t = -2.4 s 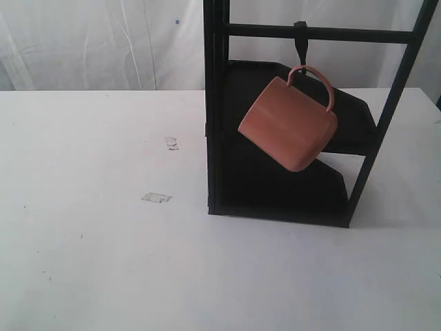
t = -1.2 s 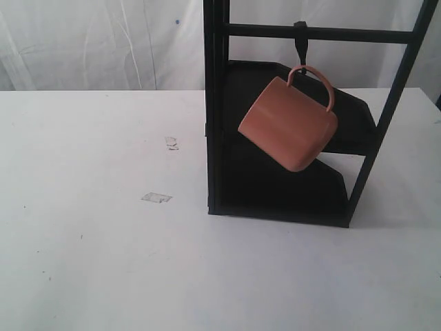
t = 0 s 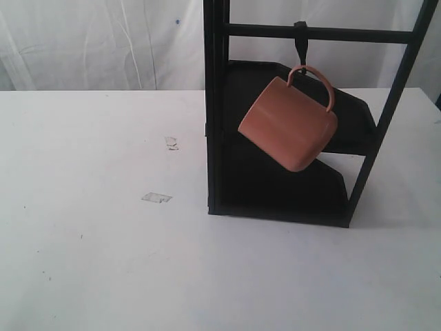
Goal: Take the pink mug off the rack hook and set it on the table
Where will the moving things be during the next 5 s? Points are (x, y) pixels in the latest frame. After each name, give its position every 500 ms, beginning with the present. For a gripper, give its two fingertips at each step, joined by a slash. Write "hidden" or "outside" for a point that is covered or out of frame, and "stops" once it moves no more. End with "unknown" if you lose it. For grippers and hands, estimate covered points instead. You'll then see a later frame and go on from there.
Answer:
pink mug: (289, 121) (289, 121) (289, 121) (289, 121) (289, 121) (289, 121) (289, 121) (284, 121) (283, 120) (281, 116) (273, 111)
robot's right gripper: outside outside outside (359, 114)/(360, 114) (329, 85)/(354, 83) (317, 83)/(344, 73) (313, 92)/(339, 83) (314, 96)/(332, 90) (319, 98)/(325, 95) (318, 96)/(325, 94) (317, 81)/(323, 78)

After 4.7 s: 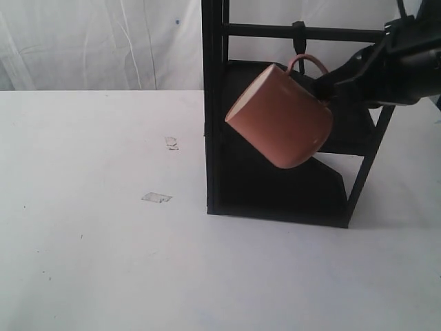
pink mug: (280, 114) (254, 116) (167, 147) (115, 159) (62, 170) (45, 158) (52, 171) (63, 190) (74, 203) (81, 217) (88, 231)
robot's right gripper: (320, 86)/(327, 83) (311, 80)/(317, 77) (215, 105)/(222, 99) (106, 157)/(116, 148) (111, 144)/(121, 139) (104, 139)/(115, 137) (99, 153)/(109, 151) (115, 185)/(123, 184) (114, 197)/(122, 196) (128, 220)/(135, 220) (128, 227)/(135, 227)

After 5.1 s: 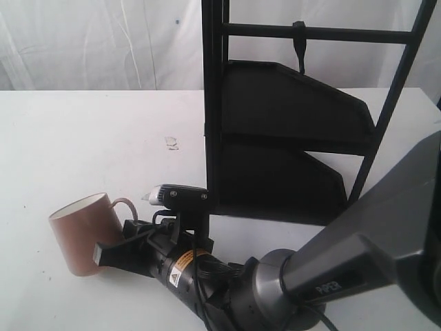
pink mug: (89, 234) (88, 234) (87, 247) (83, 251) stops
robot's right gripper: (128, 227)/(135, 227) (127, 227)/(136, 227) (122, 228)/(141, 228) (116, 229)/(136, 230) (110, 244)/(133, 243) (151, 247)/(152, 247) (375, 267)/(375, 266) (438, 255)/(438, 255) outside outside outside

